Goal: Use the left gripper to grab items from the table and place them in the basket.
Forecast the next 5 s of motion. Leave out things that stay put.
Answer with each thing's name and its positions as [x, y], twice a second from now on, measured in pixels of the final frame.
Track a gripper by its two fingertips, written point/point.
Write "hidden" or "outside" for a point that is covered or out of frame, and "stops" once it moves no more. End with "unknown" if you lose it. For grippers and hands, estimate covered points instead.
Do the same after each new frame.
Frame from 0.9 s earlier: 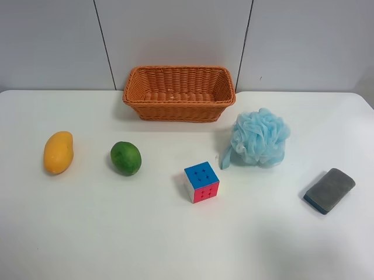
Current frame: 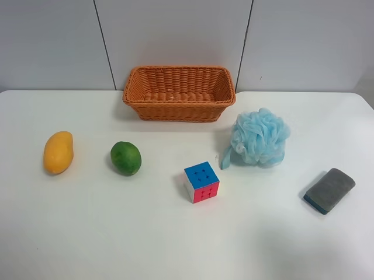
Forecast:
green lime: [126, 158] [126, 158] [126, 158] [126, 158] [126, 158] [126, 158] [126, 158] [125, 158] [121, 138] [129, 88] [148, 70]
black robot gripper: outside outside outside [39, 129]/[98, 120] [77, 148]/[129, 139] [97, 159]/[144, 149] [103, 165]/[147, 155] [107, 167]/[144, 159] [105, 145]/[138, 138] [113, 94]/[147, 89] [135, 75]/[164, 73]

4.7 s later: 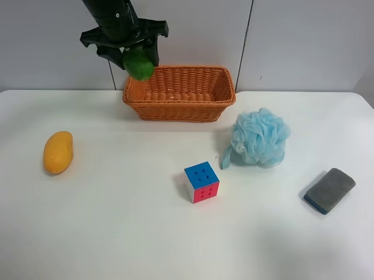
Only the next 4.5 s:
green lime: [138, 63] [156, 76] [169, 86] [176, 91] [184, 97] stops
black robot gripper: [124, 69]/[157, 66] [144, 79]/[170, 79] [148, 78]/[174, 81] [128, 61]/[163, 66] [109, 45]/[153, 51] outside outside outside outside outside

